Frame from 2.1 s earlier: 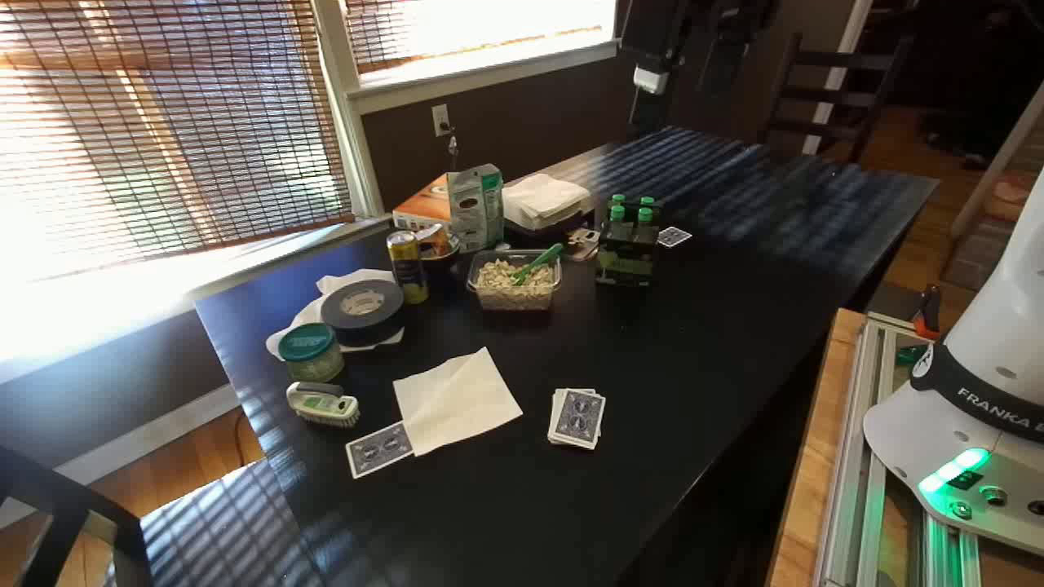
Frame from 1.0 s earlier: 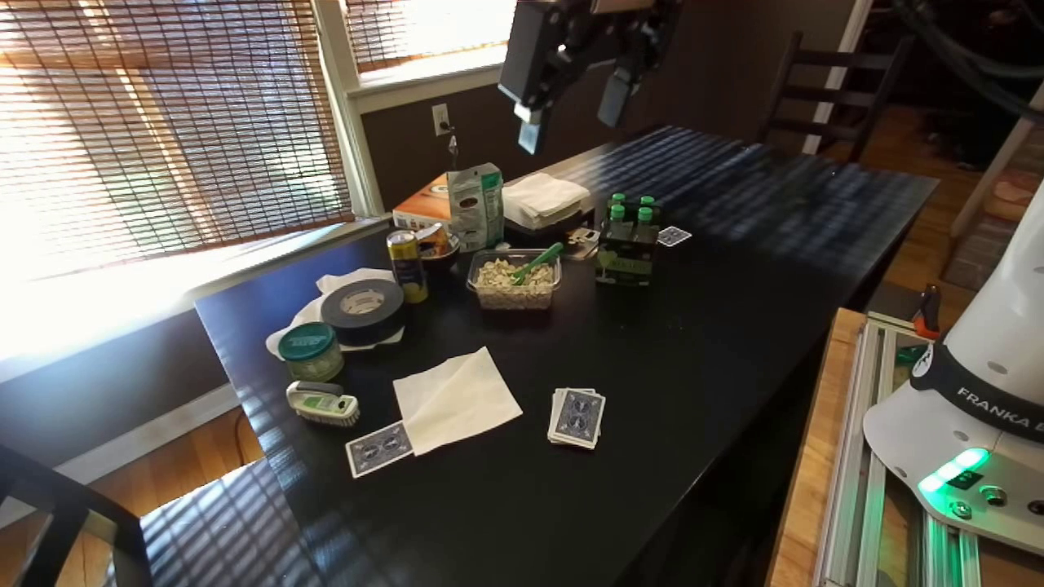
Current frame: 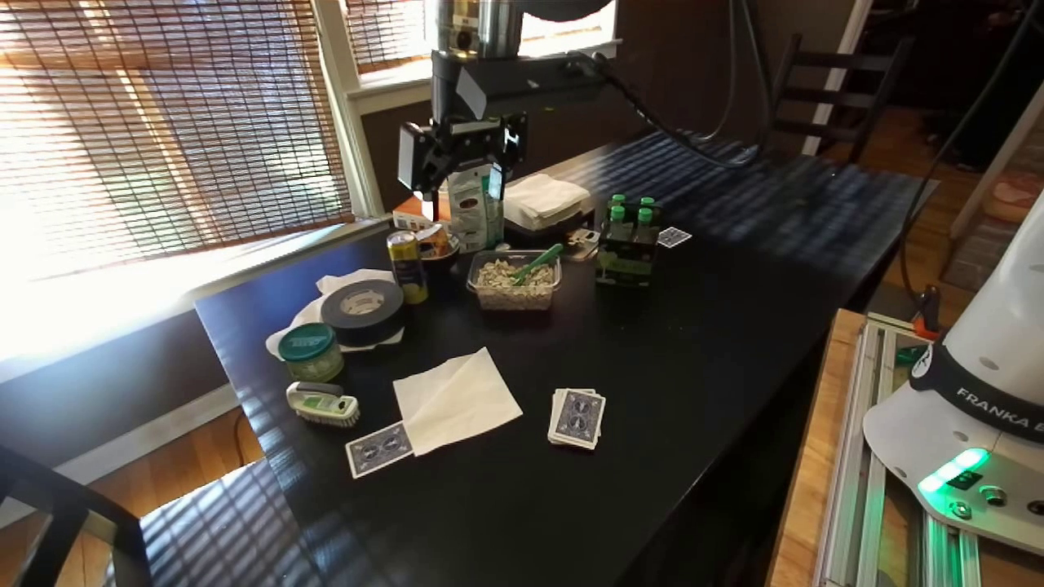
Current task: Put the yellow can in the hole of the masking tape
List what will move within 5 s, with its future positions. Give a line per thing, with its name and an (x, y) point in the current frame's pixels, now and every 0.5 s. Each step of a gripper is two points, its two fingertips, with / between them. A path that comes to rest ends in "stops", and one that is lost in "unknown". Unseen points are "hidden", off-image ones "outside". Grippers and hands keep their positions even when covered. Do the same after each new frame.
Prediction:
gripper: (493, 196)/(434, 214) (492, 196)/(433, 214) (434, 227)/(385, 249) (418, 239)/(379, 262) (425, 222)/(388, 242) (425, 228)/(388, 247) (427, 238)/(396, 254) (426, 240)/(393, 253) (421, 244)/(388, 256) (419, 237)/(385, 248) (416, 237)/(389, 245)

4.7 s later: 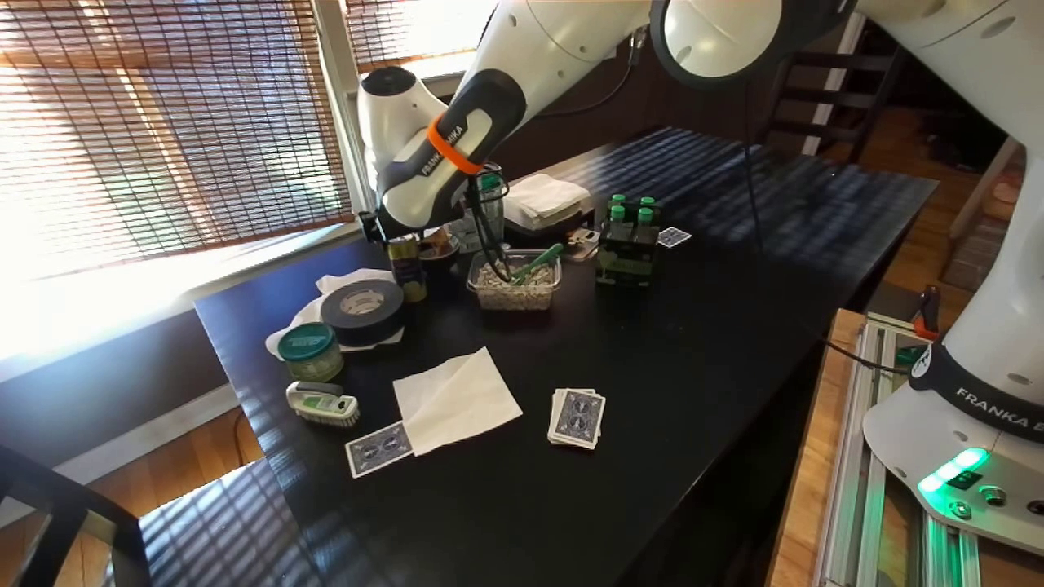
yellow can: (408, 267) (408, 266) (386, 250) (362, 233) (358, 249) (356, 268) (356, 279) (356, 286) stops
gripper: (420, 235)/(386, 246) (416, 237)/(389, 246) (408, 215)/(380, 223) (371, 200)/(341, 208) (360, 216)/(329, 227) (362, 232)/(332, 244) (359, 231)/(328, 243) (359, 243)/(327, 256) (358, 237)/(326, 248) (358, 252)/(327, 264) (362, 249)/(322, 265)

